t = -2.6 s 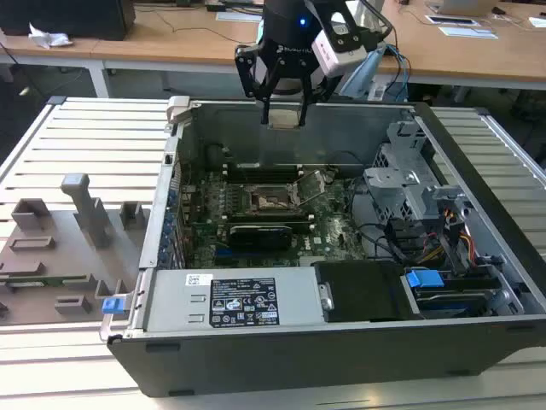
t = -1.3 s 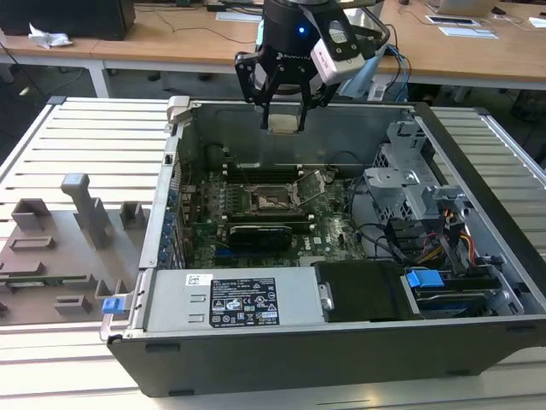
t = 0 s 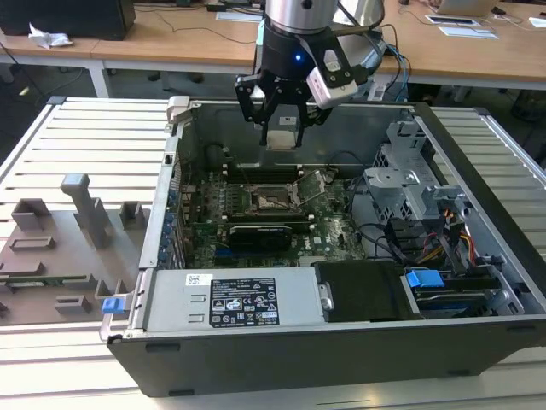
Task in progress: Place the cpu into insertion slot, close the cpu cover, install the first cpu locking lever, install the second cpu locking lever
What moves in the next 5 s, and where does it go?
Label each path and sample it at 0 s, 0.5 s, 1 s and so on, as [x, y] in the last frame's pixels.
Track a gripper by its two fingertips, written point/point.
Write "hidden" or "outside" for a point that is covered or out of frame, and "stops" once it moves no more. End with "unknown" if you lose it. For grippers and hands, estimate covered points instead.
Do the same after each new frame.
silver CPU chip: [281, 140] [280, 145] [279, 149] [279, 154] [278, 158] [278, 161] [278, 164] [277, 169] [277, 173] [276, 178] [276, 182]
gripper: [295, 144]/[266, 143] [294, 149]/[265, 148] [293, 154]/[265, 153] [293, 158]/[265, 157] [292, 162]/[264, 161] [292, 165]/[264, 164] [291, 168]/[264, 167] [291, 173]/[264, 172] [290, 178]/[263, 177] [289, 182]/[263, 181] [289, 185]/[263, 185]

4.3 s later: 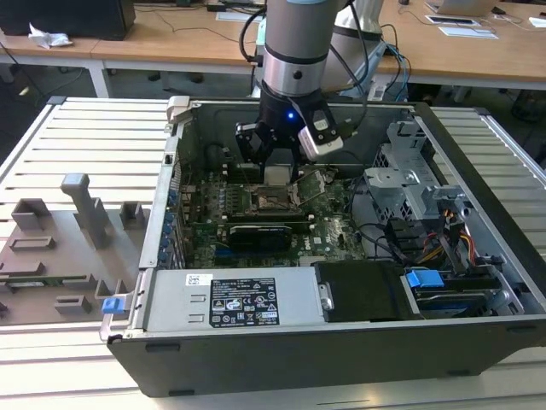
silver CPU chip: [276, 176] [276, 180] [276, 184] [276, 187] [275, 190] [275, 193] [275, 195] [275, 195] stops
gripper: [290, 180]/[263, 179] [289, 183]/[263, 183] [289, 188]/[263, 187] [288, 191]/[262, 190] [288, 194]/[262, 193] [287, 197]/[262, 197] [287, 199]/[262, 199] [287, 201]/[262, 200] [288, 195]/[262, 195] stops

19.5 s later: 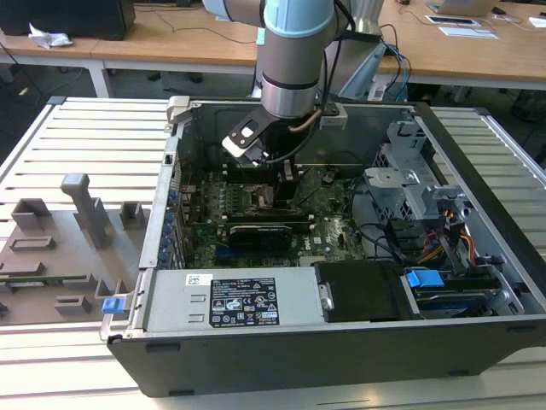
gripper: [278, 208]/[274, 190] [278, 210]/[274, 192] [278, 209]/[274, 192] [275, 208]/[272, 190] [274, 208]/[272, 191] [274, 209]/[271, 191] [273, 209]/[271, 191] [273, 209]/[271, 191] [274, 210]/[271, 190] [274, 203]/[271, 188] [269, 198]/[269, 198]

